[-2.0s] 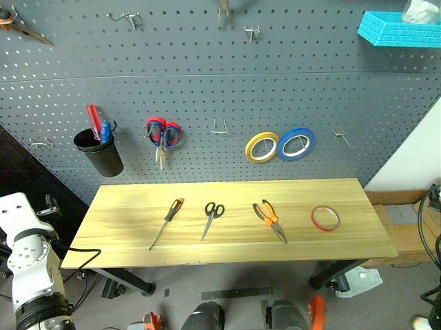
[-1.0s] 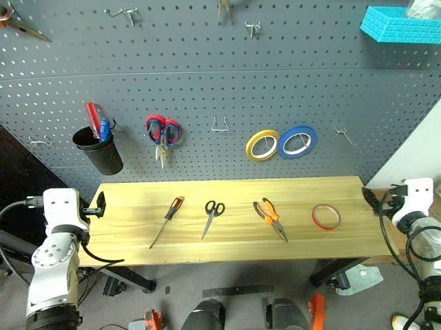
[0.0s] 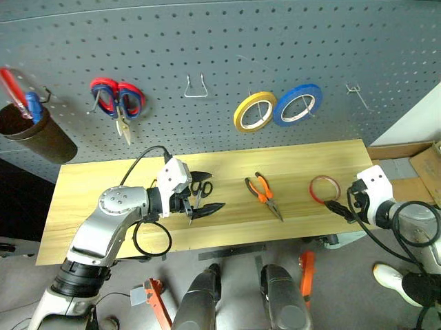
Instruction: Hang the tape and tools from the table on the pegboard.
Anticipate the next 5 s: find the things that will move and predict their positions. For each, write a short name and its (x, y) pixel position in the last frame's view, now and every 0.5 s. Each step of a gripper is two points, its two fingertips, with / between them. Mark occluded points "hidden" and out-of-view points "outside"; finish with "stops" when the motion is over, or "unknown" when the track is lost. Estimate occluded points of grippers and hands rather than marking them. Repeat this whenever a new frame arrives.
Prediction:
red tape roll: (325, 190) (325, 184) (325, 182) (343, 167) (375, 123) (373, 88) (352, 90) (338, 91) (337, 90) (335, 87) (331, 86)
orange-handled pliers: (265, 195) (264, 190) (264, 189) (263, 189) (258, 187) (256, 187) (256, 187) (256, 187) (255, 186) (253, 186) (251, 187)
small black-handled scissors: (199, 197) (195, 193) (196, 192) (194, 193) (191, 193) (189, 194) (189, 194) (189, 193) (188, 192) (186, 192) (184, 193)
orange and black screwdriver: (150, 198) (147, 196) (148, 195) (146, 195) (140, 198) (138, 199) (138, 199) (138, 199) (137, 199) (134, 200) (133, 202)
left gripper: (214, 175)/(226, 204) (234, 184)/(236, 217) (241, 182)/(244, 217) (252, 177)/(255, 214) (265, 168)/(267, 207) (269, 154)/(275, 194) (266, 127)/(280, 165) (245, 125)/(262, 159) (208, 159)/(217, 190) (192, 167)/(199, 197) (188, 168)/(196, 199)
right gripper: (324, 202)/(350, 187) (308, 193)/(327, 178) (311, 190)/(321, 179) (329, 178)/(335, 173) (352, 140)/(360, 135) (348, 104)/(356, 100) (335, 104)/(349, 99) (310, 135)/(335, 124) (263, 176)/(288, 164) (234, 173)/(250, 165) (232, 175)/(244, 168)

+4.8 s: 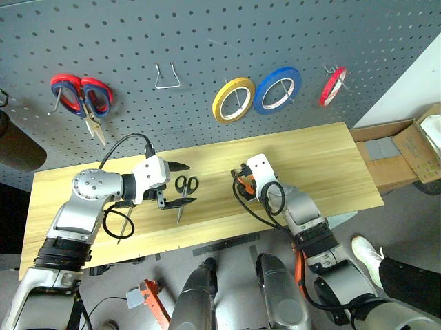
red tape roll: (333, 87) (329, 86) (331, 87) (335, 88) (336, 88) (336, 88) (336, 88) (335, 88) (334, 88) (336, 89) (341, 91)
orange-handled pliers: (252, 187) (249, 187) (237, 173) (205, 107) (179, 52) (164, 21) (161, 20) (162, 43) (164, 66) (167, 70) (172, 69)
left gripper: (190, 168)/(197, 199) (184, 169)/(193, 199) (159, 167)/(175, 193) (143, 160)/(166, 181) (143, 155)/(167, 174) (144, 153)/(169, 171) (144, 150)/(171, 168) (145, 147)/(172, 165) (146, 144)/(173, 162) (152, 156)/(178, 172) (161, 177)/(187, 190)
right gripper: (232, 172)/(245, 164) (233, 180)/(243, 173) (228, 177)/(239, 169) (197, 119)/(216, 107) (166, 63)/(194, 49) (144, 29)/(178, 16) (138, 27)/(175, 14) (142, 50)/(180, 35) (146, 74)/(184, 56) (172, 105)/(200, 94) (211, 146)/(222, 159)

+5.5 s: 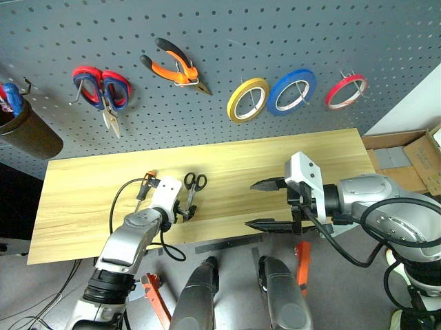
red tape roll: (346, 92) (345, 92) (344, 92) (346, 92) (349, 92) (354, 95) (357, 101) (354, 105) (351, 107) (347, 107) (343, 106)
orange-handled pliers: (176, 68) (176, 68) (175, 68) (176, 68) (178, 67) (185, 68) (194, 71) (196, 76) (196, 78) (194, 78) (191, 78)
small black-handled scissors: (193, 190) (192, 191) (191, 192) (165, 169) (131, 129) (114, 116) (98, 109) (112, 112) (110, 120) (112, 116) (113, 111)
orange and black screwdriver: (142, 196) (142, 196) (141, 196) (141, 196) (142, 196) (145, 194) (150, 193) (152, 195) (152, 197) stops
left gripper: (171, 198)/(196, 208) (179, 196)/(195, 202) (185, 195)/(192, 199) (161, 174)/(167, 176) (127, 137)/(137, 140) (111, 127)/(122, 129) (96, 121)/(108, 123) (111, 124)/(121, 126) (110, 131)/(118, 133) (120, 151)/(136, 155) (131, 172)/(153, 178)
right gripper: (250, 187)/(245, 223) (249, 177)/(243, 215) (248, 165)/(242, 204) (249, 147)/(243, 187) (253, 124)/(247, 166) (251, 117)/(246, 159) (246, 113)/(242, 157) (247, 112)/(243, 155) (245, 111)/(240, 155) (242, 127)/(234, 165) (239, 143)/(227, 174)

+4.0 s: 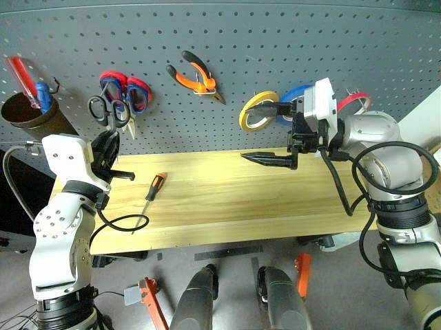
red tape roll: (351, 107) (347, 107) (343, 106) (340, 105) (340, 105) (342, 107) (340, 109) (339, 111) (339, 113) stops
orange-handled pliers: (196, 78) (194, 78) (191, 78) (189, 78) (189, 78) (191, 80) (193, 82) (195, 85) (197, 86) stops
small black-handled scissors: (110, 120) (112, 116) (113, 111) (115, 108) (117, 109) (120, 109) (122, 110) (125, 111) (127, 112) stops
orange and black screwdriver: (152, 197) (150, 197) (148, 197) (147, 197) (130, 177) (107, 150) (67, 121) (27, 92) (6, 84) (18, 97) hidden
left gripper: (110, 131)/(118, 133) (120, 151)/(136, 155) (131, 172)/(153, 178) (141, 188)/(163, 195) (125, 171)/(140, 174) (100, 146)/(115, 147) (62, 113)/(71, 115) (23, 80)/(28, 83) (0, 56)/(1, 56) (0, 68)/(15, 56) (27, 32)/(80, 28)
right gripper: (245, 111)/(240, 155) (242, 127)/(234, 165) (239, 143)/(227, 174) (234, 157)/(220, 186) (227, 160)/(220, 197) (224, 158)/(222, 199) (223, 145)/(220, 186) (221, 132)/(218, 173) (219, 123)/(216, 165) (219, 124)/(215, 166) (228, 119)/(223, 161)

